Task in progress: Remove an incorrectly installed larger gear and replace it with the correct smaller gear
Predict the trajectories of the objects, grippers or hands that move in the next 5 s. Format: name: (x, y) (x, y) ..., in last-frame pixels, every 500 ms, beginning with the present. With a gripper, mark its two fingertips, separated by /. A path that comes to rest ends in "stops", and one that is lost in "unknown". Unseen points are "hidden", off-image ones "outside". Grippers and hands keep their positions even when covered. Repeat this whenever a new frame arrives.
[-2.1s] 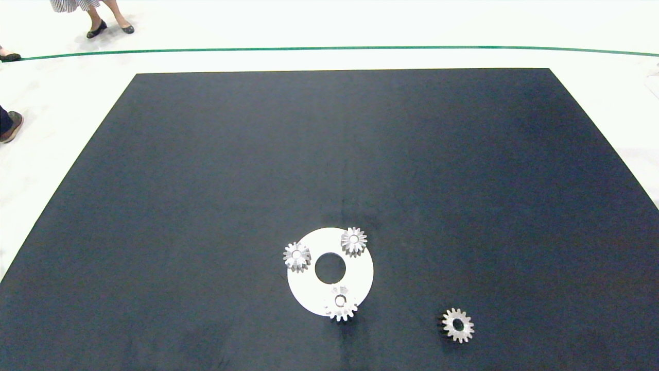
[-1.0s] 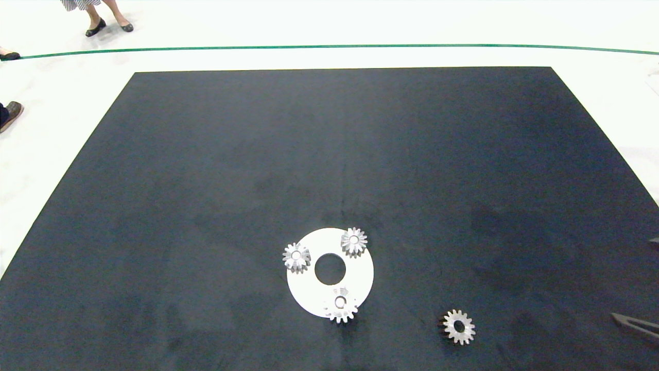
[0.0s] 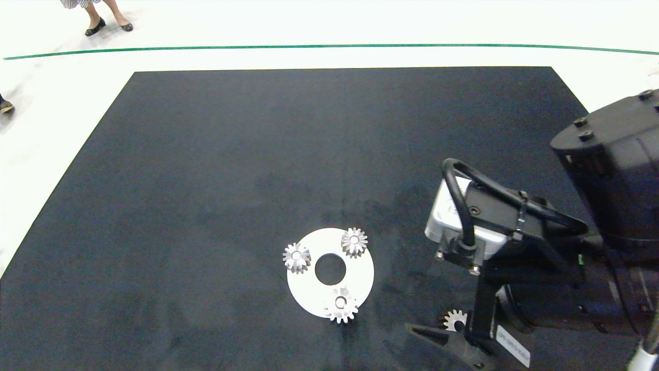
robot's right gripper: (414, 321)/(440, 237) (372, 347)/(397, 260) (347, 346)/(373, 264) (339, 347)/(365, 269) (334, 345)/(360, 272) (328, 339)/(354, 269) (330, 331)/(352, 272) (331, 318)/(348, 270) (334, 319)/(347, 282) (333, 315)/(342, 289) (337, 311)/(343, 296)

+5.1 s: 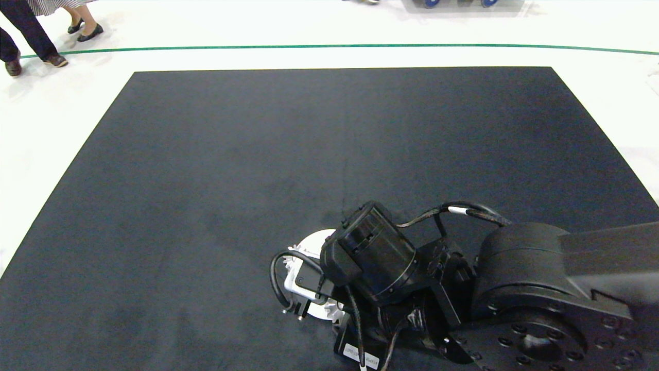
larger silver gear: (343, 308) (343, 307) (352, 296) (386, 277) (425, 257) stops
robot's right gripper: (338, 311)/(343, 296) (339, 308)/(344, 292) (344, 299)/(350, 282) (378, 276)/(385, 261) (421, 263)/(428, 251) (428, 256)/(435, 246) (423, 262)/(430, 251) (414, 281)/(445, 233) (432, 302)/(463, 244) (490, 370)/(513, 293) (459, 362)/(482, 291)

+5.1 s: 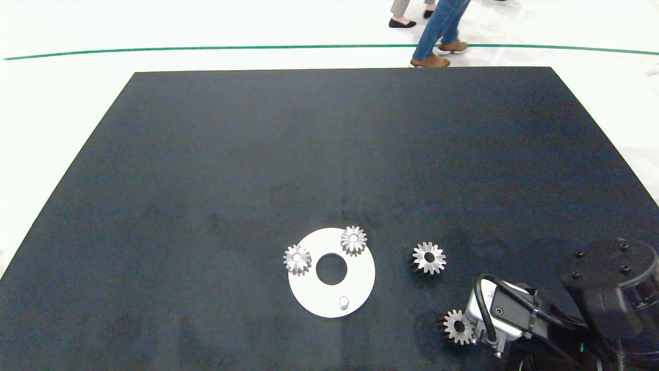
smaller silver gear: (458, 327) (458, 327) (458, 327) (458, 327) (458, 327) (454, 321) (450, 314) (445, 307) (407, 305) (368, 303) (358, 304)
robot's right gripper: (457, 365)/(480, 293) (449, 365)/(471, 298) (447, 349)/(466, 297) (448, 341)/(465, 301) (450, 338)/(463, 308) (446, 329)/(455, 309) (448, 325)/(456, 309) (436, 309)/(444, 292) (397, 301)/(404, 282) (359, 307)/(366, 288) (344, 310)/(352, 291)

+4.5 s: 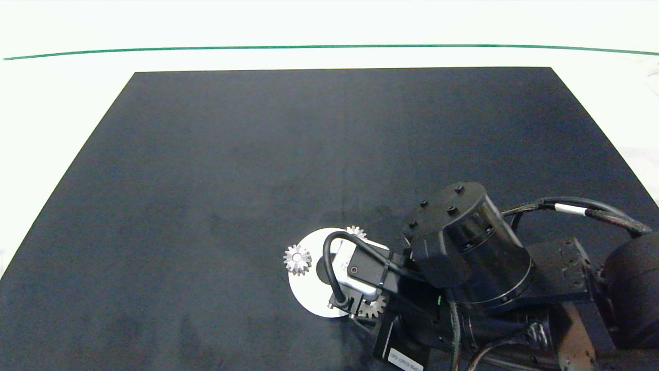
smaller silver gear: (369, 303) (358, 303) (348, 304) (348, 302) (347, 300) (347, 303) (347, 303) (345, 303) stops
robot's right gripper: (360, 306)/(367, 287) (344, 310)/(352, 291) (341, 311)/(349, 293) (342, 311)/(350, 293) (342, 308)/(350, 291) (340, 309)/(349, 292) (341, 309)/(349, 292) (341, 311)/(349, 294) (337, 307)/(345, 290) stops

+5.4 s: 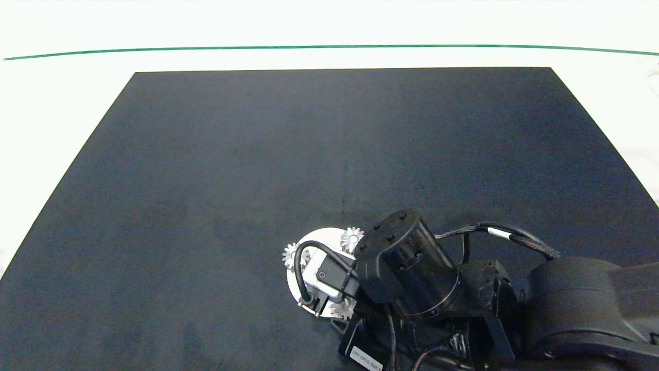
robot's right gripper: (337, 310)/(346, 293) (333, 306)/(342, 289) (336, 308)/(344, 291) (336, 306)/(344, 289) (336, 307)/(344, 291) (336, 308)/(344, 291) (336, 309)/(345, 293) (336, 310)/(345, 293) (341, 314)/(350, 297) (328, 339)/(360, 273) (327, 339)/(360, 273)

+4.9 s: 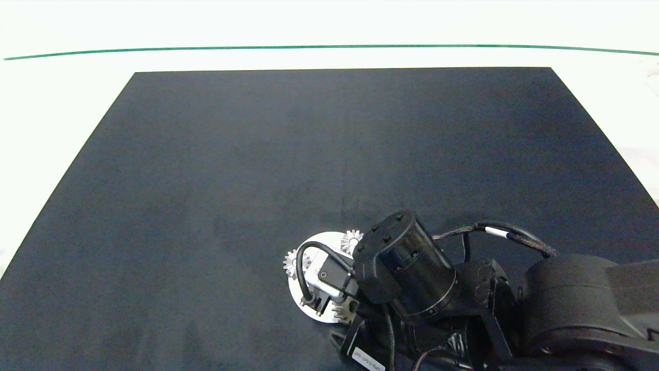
robot's right gripper: (327, 339)/(360, 273) (326, 330)/(361, 264) (338, 319)/(376, 253) (340, 303)/(379, 242) (334, 304)/(372, 245) (340, 307)/(378, 246) (348, 306)/(386, 246) (344, 301)/(383, 243) (344, 305)/(382, 247) (371, 308)/(411, 244) (497, 259)/(559, 210)

